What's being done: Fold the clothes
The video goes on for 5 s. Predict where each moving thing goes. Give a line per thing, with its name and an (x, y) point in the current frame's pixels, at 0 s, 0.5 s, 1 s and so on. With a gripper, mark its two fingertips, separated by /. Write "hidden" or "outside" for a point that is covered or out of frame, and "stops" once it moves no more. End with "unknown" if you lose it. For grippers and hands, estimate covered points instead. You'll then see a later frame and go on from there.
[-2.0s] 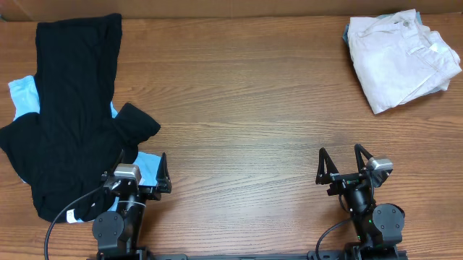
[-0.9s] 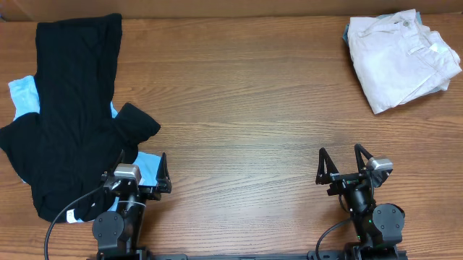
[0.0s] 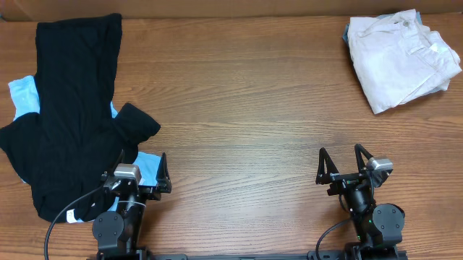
black t-shirt: (85, 160) (85, 160) (85, 160) (85, 160) (85, 160) (85, 160) (85, 160) (85, 160) (92, 150) (103, 134) (116, 108)
robot's left gripper: (125, 152)/(163, 154) (123, 151)/(161, 153) (119, 148)/(158, 150) (112, 149)/(152, 148) (99, 140)/(142, 138) (97, 120)/(141, 118) (117, 116)/(155, 114) (132, 140)/(156, 136) (137, 132)/(155, 130) (157, 125)/(157, 125) (168, 46)/(168, 46)
robot's right gripper: (322, 149)/(356, 146) (325, 146)/(360, 139) (328, 146)/(363, 136) (332, 149)/(370, 134) (331, 151)/(372, 133) (325, 122)/(364, 109) (297, 108)/(327, 105) (296, 109)/(318, 107) (297, 113)/(316, 112) stops

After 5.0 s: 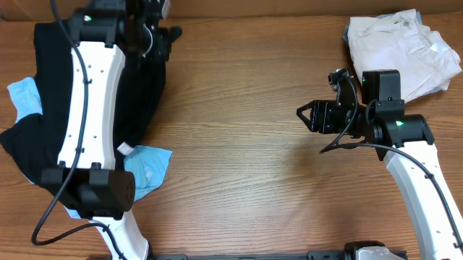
black t-shirt: (116, 108) (149, 72) (193, 57) (213, 66) (213, 62) (216, 57) (235, 60) (255, 62) (253, 69) (245, 76) (260, 72)
robot's left gripper: (168, 46)/(168, 46) outside outside outside outside outside outside outside outside outside outside
robot's right gripper: (298, 113)/(315, 112) (284, 109)/(300, 106) (248, 116)/(265, 108) (244, 109)/(262, 101) (246, 99)/(264, 91) (248, 86)/(255, 83) (261, 89)/(261, 89) (351, 71)/(351, 71) (409, 83)/(409, 83) (393, 60)/(393, 60) (401, 64)/(402, 64)

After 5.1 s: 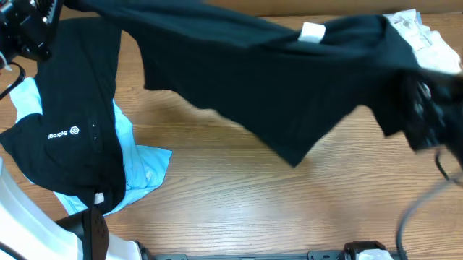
black t-shirt: (265, 69) (265, 95) (237, 66) (269, 17) (257, 57) (244, 97) (231, 137) (232, 139) stops
robot's left gripper: outside (67, 8)/(67, 8) outside outside (142, 46)/(142, 46) (147, 96)/(147, 96) (119, 123)/(148, 120) (118, 99)/(158, 98) (154, 88)/(190, 92) (167, 90)/(200, 94) (168, 86)/(201, 91)
robot's right gripper: (412, 75)/(412, 75) (407, 78)/(407, 78) outside outside (317, 66)/(317, 66) (293, 119)/(293, 119) (293, 181)/(312, 182) (278, 131)/(306, 133) (315, 87)/(338, 95) (310, 95)/(326, 99) (305, 97)/(307, 97)

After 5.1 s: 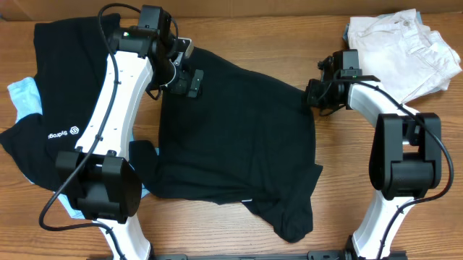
black t-shirt: (233, 141) (268, 141) (305, 136) (304, 135) (284, 125) (218, 100) stops
robot's left gripper: (168, 86)/(201, 91) (171, 87)/(204, 92) (194, 137)/(222, 144) (204, 142)/(210, 143) (181, 98)/(181, 98) (123, 36)/(159, 32) (154, 68)/(192, 65) (161, 101)/(201, 101) (167, 154)/(201, 152) (183, 181)/(208, 181) (195, 173)/(213, 173)
robot's right gripper: (306, 98)/(306, 98) (379, 94)/(386, 101) (379, 84)/(404, 109) (382, 87)/(402, 105) (382, 86)/(401, 102) (363, 79)/(391, 100) (355, 96)/(386, 117) (325, 116)/(359, 134) (290, 142)/(324, 152) (284, 147)/(316, 157) (283, 146)/(314, 155)

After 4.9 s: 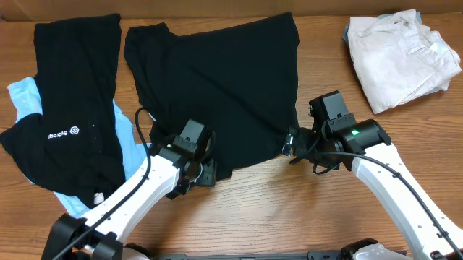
black t-shirt: (216, 100) (216, 100) (217, 95) (217, 97) (215, 89) (215, 87) (215, 86) (216, 79) (218, 82) (228, 94) (239, 106)
robot's left gripper: (193, 175)/(212, 176) (203, 177)/(206, 177) (196, 160)/(196, 160) (204, 142)/(205, 143) (145, 106)/(177, 101) (196, 117)/(227, 125) (188, 131)/(188, 131) (176, 89)/(176, 89) (175, 87)/(176, 87) (160, 70)/(160, 70) (153, 65)/(153, 65)
robot's right gripper: (283, 146)/(315, 156) (284, 146)/(314, 155) (285, 146)/(313, 155) (285, 149)/(314, 157) (283, 143)/(312, 152) (285, 140)/(314, 148) (287, 136)/(315, 145) (282, 135)/(308, 138) (278, 137)/(289, 137) (295, 141)/(295, 141) (320, 145)/(320, 145)

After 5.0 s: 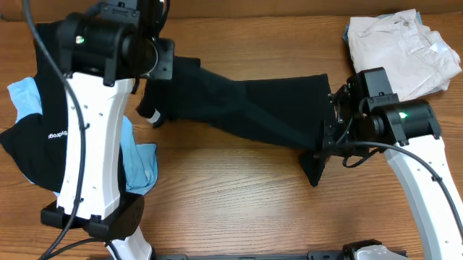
black t-shirt: (239, 106) (239, 117) (239, 116) (239, 116) (239, 116) (239, 116) (239, 116) (240, 116) (240, 116) (235, 115) (233, 113)
robot's left gripper: (153, 65)/(153, 65) (161, 94)/(162, 94) (145, 86)/(182, 89) (190, 90)/(216, 102) (193, 115)/(212, 123) (196, 126)/(206, 130) (202, 123)/(202, 123) (204, 90)/(204, 90) (198, 70)/(198, 70) (183, 67)/(183, 67) (183, 67)/(183, 67)
robot's right gripper: (320, 145)/(320, 145) (309, 135)/(309, 135) (305, 118)/(327, 124) (302, 120)/(326, 127) (302, 120)/(326, 127) (301, 118)/(327, 126) (301, 118)/(327, 125) (298, 120)/(321, 128) (295, 135)/(318, 142) (293, 155)/(311, 162) (300, 156)/(300, 157)

